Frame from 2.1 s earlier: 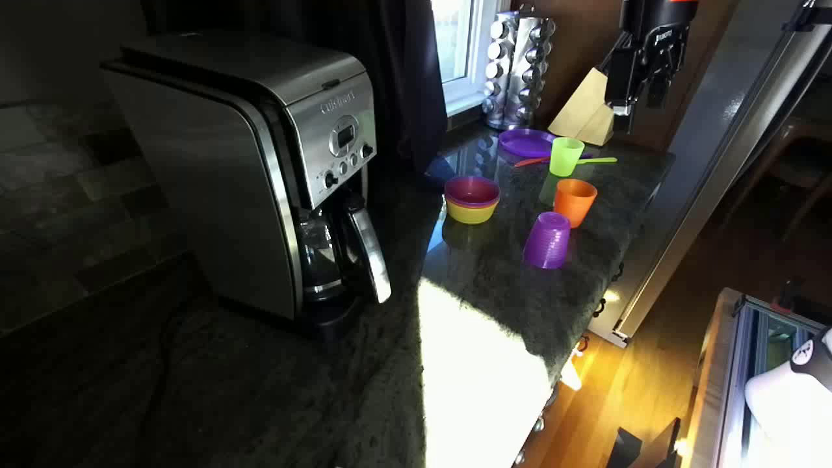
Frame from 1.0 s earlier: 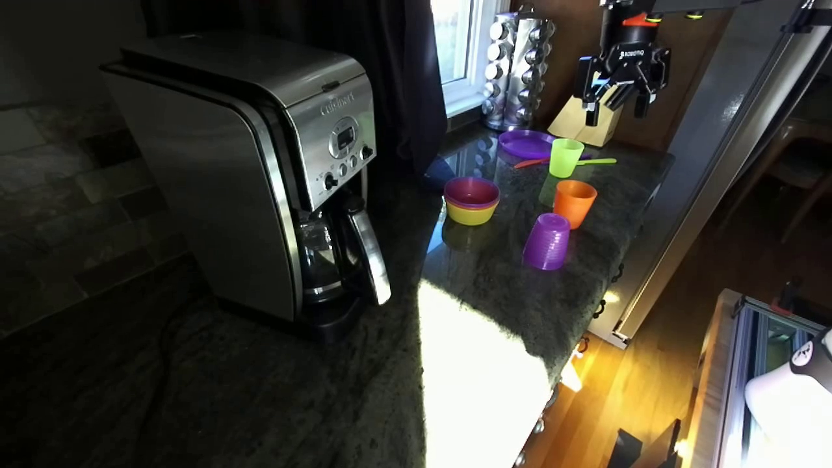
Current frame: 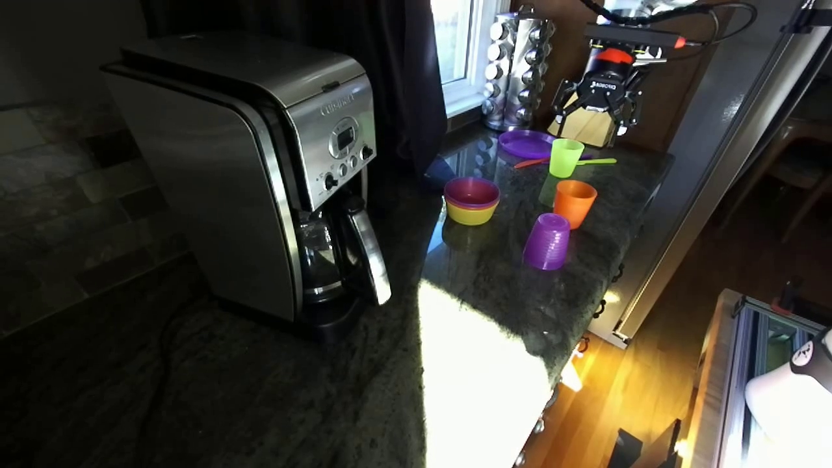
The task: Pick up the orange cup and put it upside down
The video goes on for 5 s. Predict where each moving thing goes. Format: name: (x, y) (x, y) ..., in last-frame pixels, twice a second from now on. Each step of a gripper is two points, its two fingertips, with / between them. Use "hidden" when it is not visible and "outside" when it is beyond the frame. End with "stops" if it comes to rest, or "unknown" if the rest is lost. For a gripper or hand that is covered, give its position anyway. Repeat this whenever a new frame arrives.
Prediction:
gripper: (610, 147)/(563, 138) (597, 159)/(555, 145) (614, 168)/(569, 160) (612, 174)/(568, 167) (607, 188)/(564, 181) (599, 198)/(557, 190) (597, 202)/(555, 194) (596, 206)/(555, 198) (596, 207)/(554, 199) (594, 209)/(553, 202) (590, 213)/(550, 205)

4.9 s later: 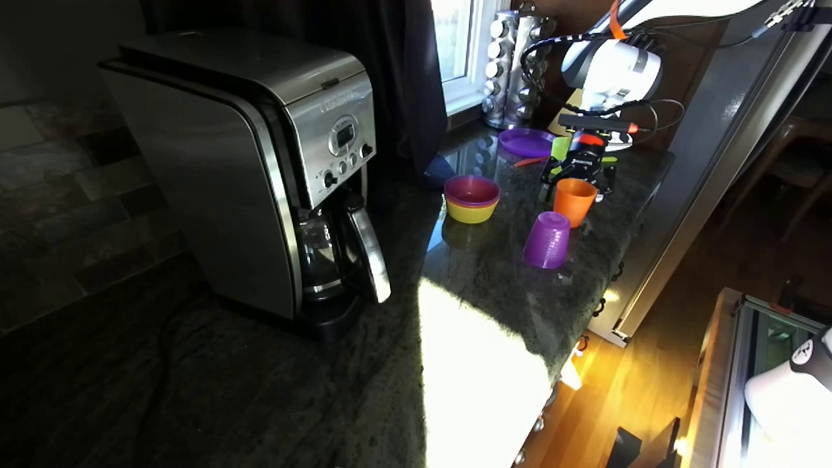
orange plastic cup: (573, 203) (573, 203) (573, 203) (573, 203) (573, 203) (572, 202) (568, 199) (564, 196) (556, 170) (555, 163) (553, 163)
gripper: (590, 212)/(550, 204) (590, 216)/(550, 208) (591, 217)/(550, 209) (592, 219)/(550, 212) (591, 222)/(549, 215) (591, 222)/(549, 215) (583, 222)/(551, 216) (577, 217)/(549, 211) (566, 190)/(540, 181) (568, 180)/(542, 170) (567, 175)/(542, 166)

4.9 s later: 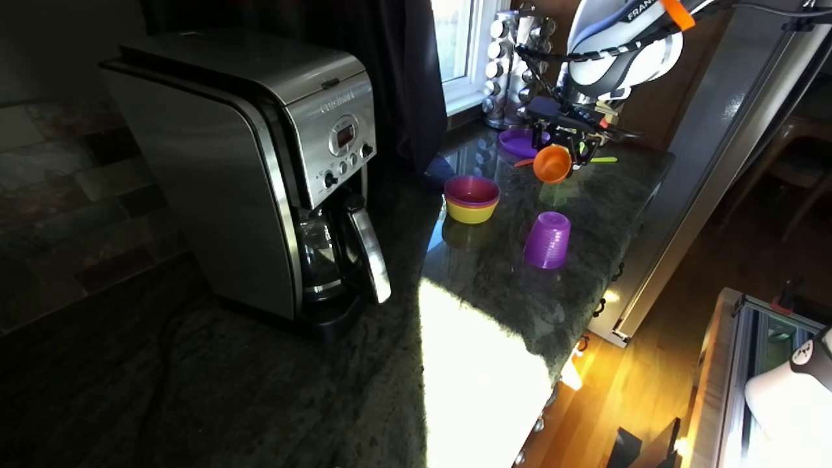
orange plastic cup: (553, 164) (553, 156) (553, 148) (554, 144) (558, 143) (560, 143) (561, 139) (568, 134) (570, 133) (571, 134) (564, 143)
gripper: (568, 177)/(542, 168) (565, 162)/(542, 151) (571, 144)/(549, 132) (579, 139)/(557, 126) (583, 139)/(561, 126) (583, 141)/(561, 128) (583, 135)/(560, 123) (581, 130)/(557, 119) (578, 130)/(555, 119) (592, 122)/(567, 113) (580, 128)/(554, 121)

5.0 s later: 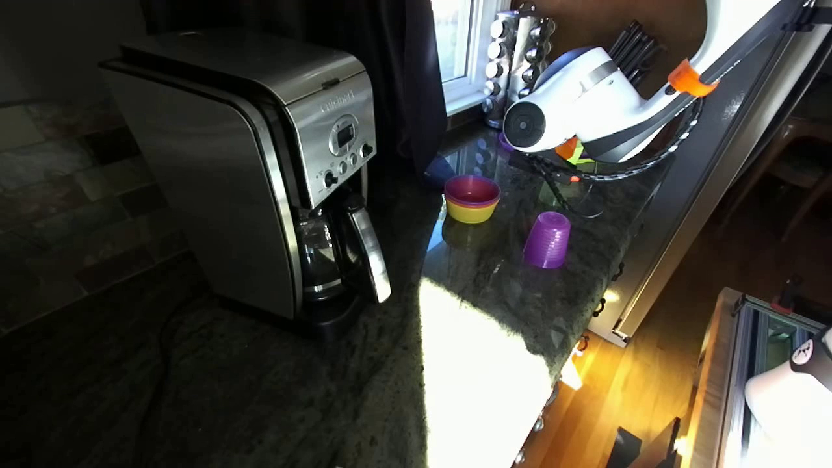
orange plastic cup: (564, 143) (557, 147) (554, 148) (549, 157) (544, 166) (542, 171) stops
gripper: (580, 128)/(554, 121) (572, 132)/(547, 126) (569, 134)/(544, 129) (571, 134)/(547, 128) (577, 137)/(543, 129) (577, 135)/(543, 127) (571, 129)/(534, 124) (583, 124)/(545, 122) (599, 117)/(558, 120) (609, 106)/(568, 112) (613, 105)/(572, 111)

